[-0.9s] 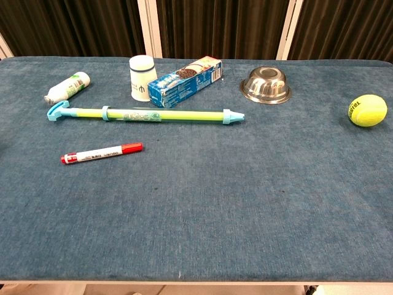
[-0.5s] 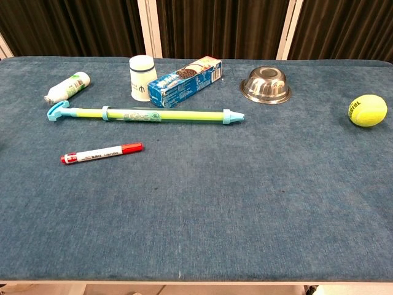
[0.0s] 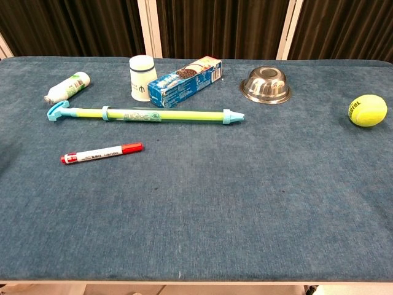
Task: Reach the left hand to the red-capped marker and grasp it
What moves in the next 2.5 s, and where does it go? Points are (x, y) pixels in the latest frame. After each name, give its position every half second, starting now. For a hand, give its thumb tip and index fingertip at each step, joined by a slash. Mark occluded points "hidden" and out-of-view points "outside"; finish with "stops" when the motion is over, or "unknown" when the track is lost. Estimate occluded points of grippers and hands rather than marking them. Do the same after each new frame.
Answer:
left robot hand: outside (31, 163)/(50, 106) (79, 165)/(94, 128) (94, 165)/(102, 143) (93, 163)/(99, 147) (88, 153)/(93, 142)

